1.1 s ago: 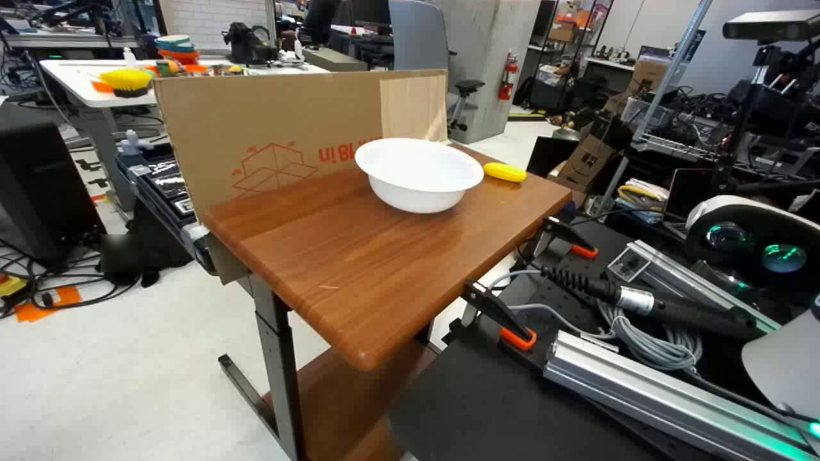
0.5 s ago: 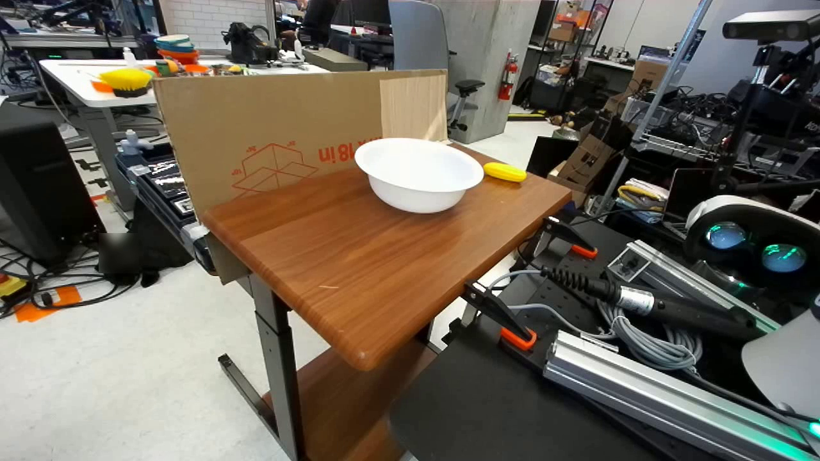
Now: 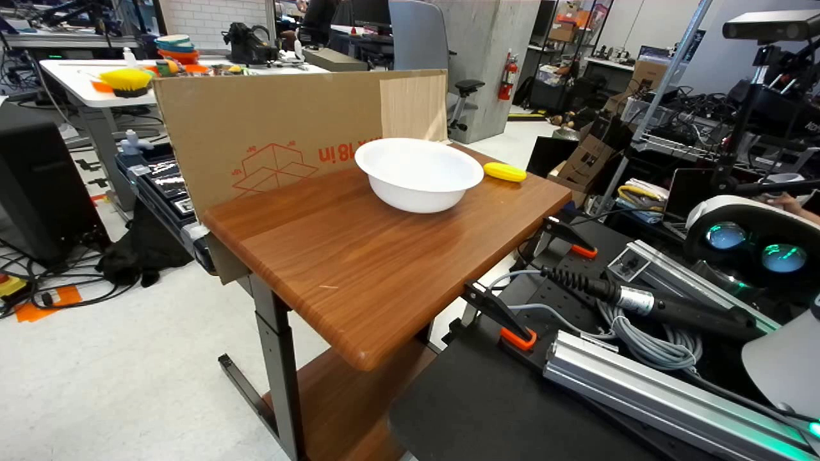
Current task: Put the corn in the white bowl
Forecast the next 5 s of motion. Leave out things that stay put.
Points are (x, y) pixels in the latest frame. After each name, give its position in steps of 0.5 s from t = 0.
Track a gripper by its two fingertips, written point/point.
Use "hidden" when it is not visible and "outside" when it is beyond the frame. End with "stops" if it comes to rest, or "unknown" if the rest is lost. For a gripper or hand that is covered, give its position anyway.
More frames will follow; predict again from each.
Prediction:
gripper: outside outside (557, 44)/(508, 45) (546, 50)/(503, 54) (545, 76)/(519, 89) (519, 97)/(487, 100) (518, 130)/(485, 131) (523, 155)/(493, 159) (526, 162)/(508, 169) (520, 163)/(508, 174) (512, 166)/(505, 172)

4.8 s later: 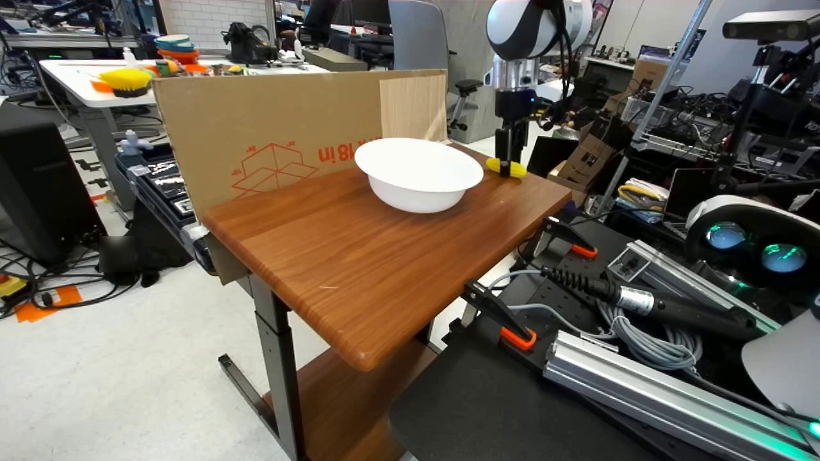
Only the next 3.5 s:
yellow toy corn: (506, 168) (504, 161) (480, 142) (455, 123) (432, 110) (427, 138) (431, 160) (434, 172)
gripper: (515, 166)/(506, 175) (506, 162)/(502, 166) (480, 109)/(473, 112) (445, 87)/(437, 93) (435, 111)/(427, 118) (428, 138)/(421, 146) (433, 154)/(426, 164) (438, 136)/(419, 158)

